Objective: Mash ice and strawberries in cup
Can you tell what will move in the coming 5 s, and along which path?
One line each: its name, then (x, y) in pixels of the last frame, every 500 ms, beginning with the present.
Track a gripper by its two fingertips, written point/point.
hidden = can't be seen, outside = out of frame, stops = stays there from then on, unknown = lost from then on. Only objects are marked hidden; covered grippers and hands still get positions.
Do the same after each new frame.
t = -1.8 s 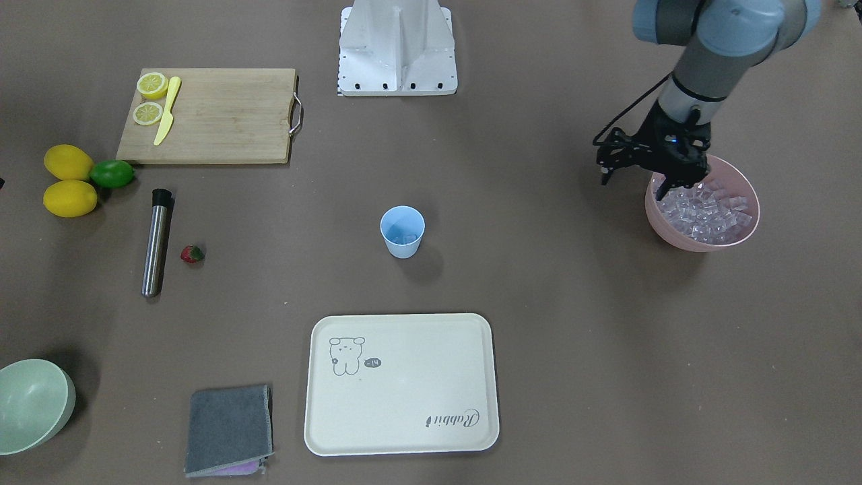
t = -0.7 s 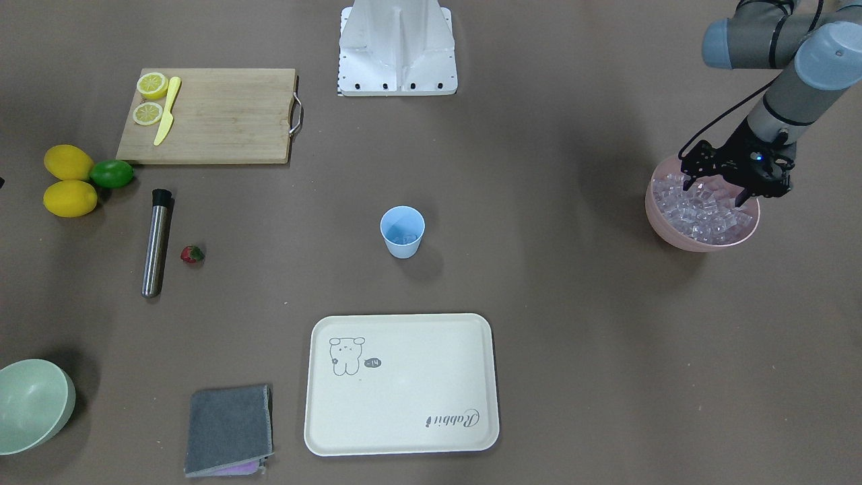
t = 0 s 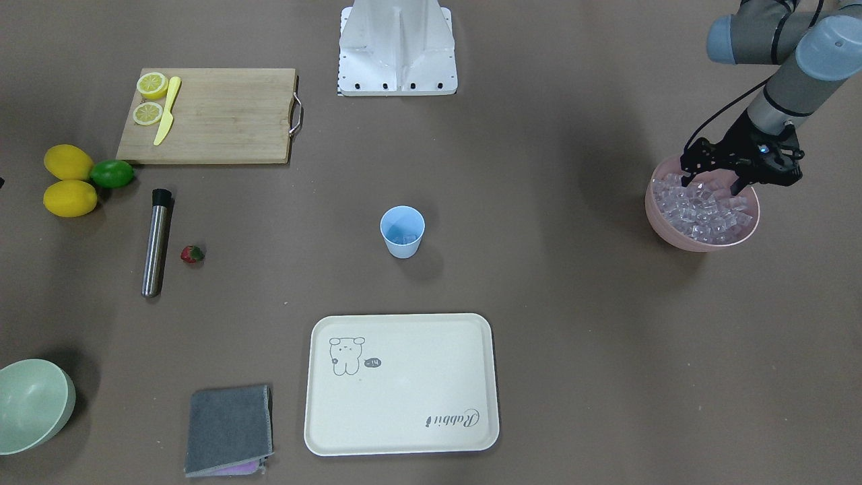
clear ice cube: (679, 183) (679, 183) (679, 183) (677, 181) (676, 179) (675, 179) (674, 179) (674, 179) (681, 177) (681, 178) (652, 194)
robot's left gripper: (729, 192)/(683, 184) (709, 186)/(666, 180) (707, 179)/(672, 175) (693, 178)/(668, 176) (687, 177)/(663, 175) (682, 178)/(663, 176) (681, 179)/(663, 177) (676, 179)/(665, 178) (676, 175)/(665, 173) (690, 181)/(679, 177) (656, 196)/(644, 191)

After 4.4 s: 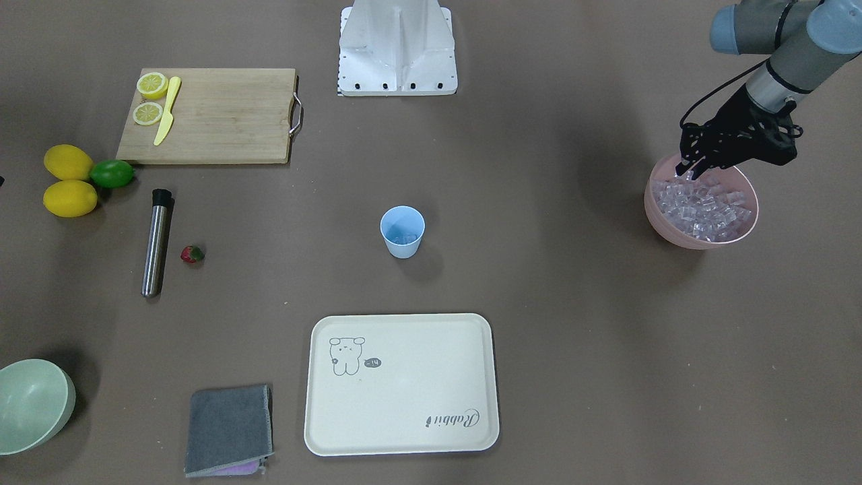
clear ice cube: (686, 175) (663, 191) (582, 201) (494, 211) (436, 220) (419, 229) (402, 237) stops
robot's left gripper: (689, 177)/(678, 174) (668, 194)/(656, 189) (589, 205)/(577, 200) (488, 211)/(476, 209) (432, 220)/(420, 219) (418, 217)/(405, 217) (429, 211)/(392, 208) (486, 182)/(437, 178) (626, 162)/(570, 156) (835, 161)/(769, 151) outside
robot's right gripper: outside outside outside outside outside outside outside (4, 184)/outside (40, 192)/outside (131, 210)/(77, 213) (202, 227)/(149, 226)

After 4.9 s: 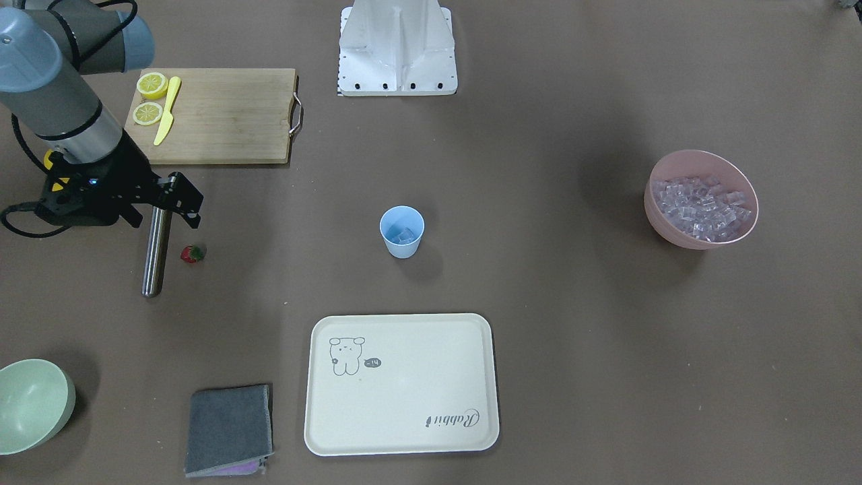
red strawberry: (193, 255) (193, 255) (193, 255) (193, 254) (193, 254) (194, 253) (226, 244) (267, 233) (325, 219) (372, 213) (402, 215)
robot's right gripper: (196, 225)/(143, 224) (224, 248)/(171, 246) (217, 262)/(165, 260) (211, 258)/(161, 259) (212, 255)/(165, 256) (216, 253)/(175, 254) (211, 253)/(191, 253) (262, 237)/(241, 238) (355, 218)/(334, 221) (401, 216)/(381, 217) (418, 211)/(398, 211)

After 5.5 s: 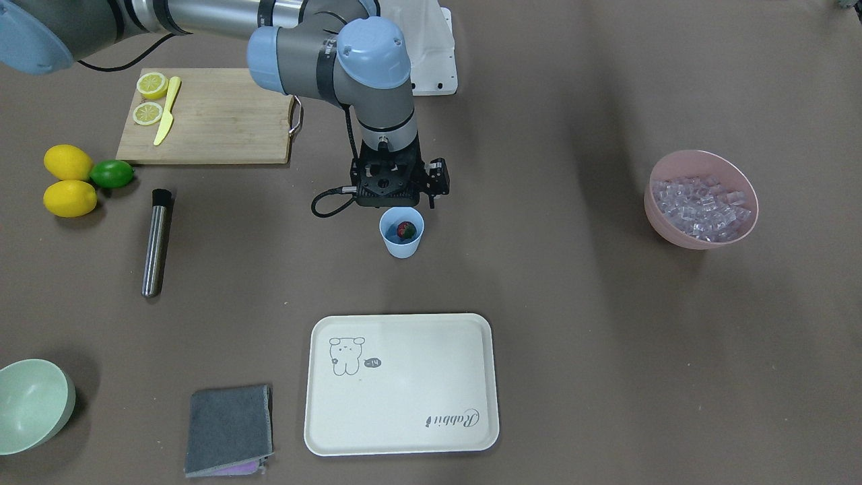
robot's right gripper: (431, 207)/(381, 206) (378, 208)/(325, 205) (237, 208)/(176, 213) (156, 225)/(95, 235) (131, 237)/(74, 244) (155, 262)/(101, 268) (157, 268)/(109, 272) (161, 267)/(120, 269) (166, 264)/(134, 265) (165, 263)/(140, 264) (167, 262)/(152, 263)

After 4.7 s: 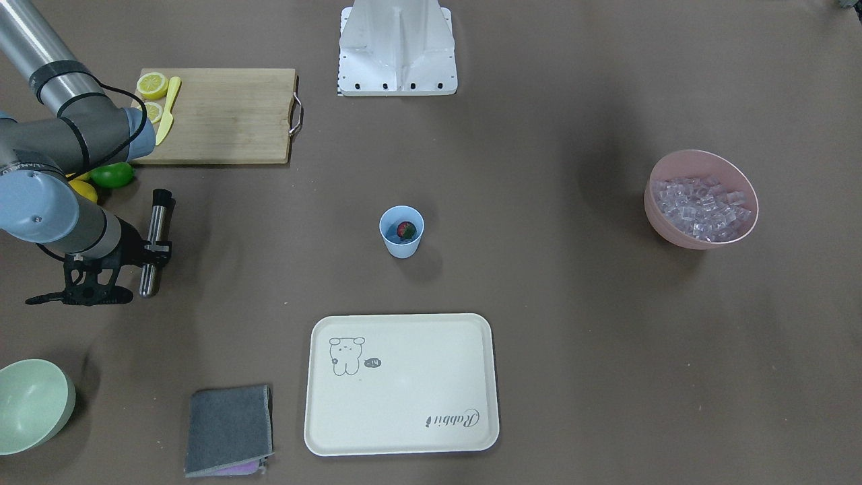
steel muddler with black tip: (155, 243) (169, 242) (195, 233) (245, 211) (294, 189) (340, 169) (377, 149) (394, 170) (401, 211) stops
robot's right gripper: (163, 263)/(144, 263) (172, 263)/(157, 264) (192, 256)/(176, 259) (216, 234)/(198, 239) (299, 199)/(281, 206) (358, 171)/(341, 180) (394, 145)/(376, 153) (411, 160)/(392, 170) (416, 213)/(398, 222) (411, 215)/(395, 224) (403, 214)/(388, 222)

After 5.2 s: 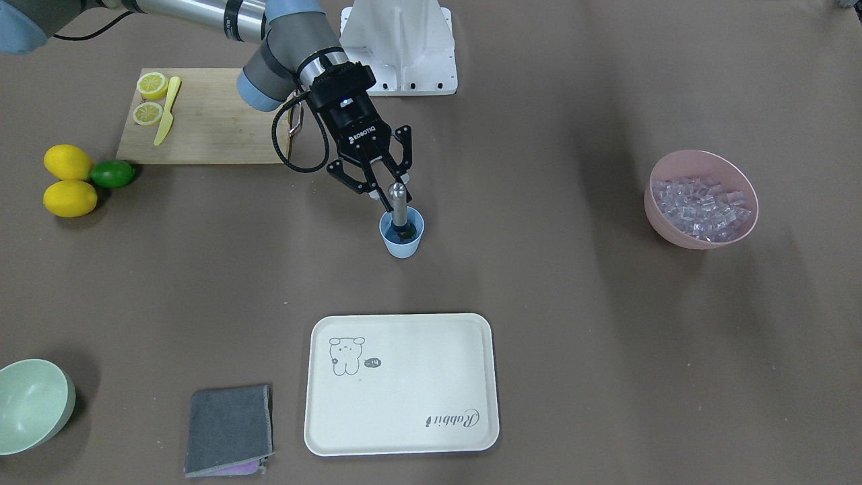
steel muddler with black tip: (400, 212) (398, 212) (396, 212) (394, 201) (393, 189) (350, 184) (281, 182) (204, 197) (166, 211) (154, 224) (144, 236)
robot's right gripper: (409, 206)/(393, 214) (414, 186)/(398, 195) (406, 209)/(391, 218) (408, 210)/(392, 219) (411, 193)/(394, 202) (371, 184)/(351, 193) (283, 193)/(264, 200) (196, 216)/(178, 217) (160, 233)/(143, 234) (152, 248)/(136, 249) (153, 256)/(137, 257)

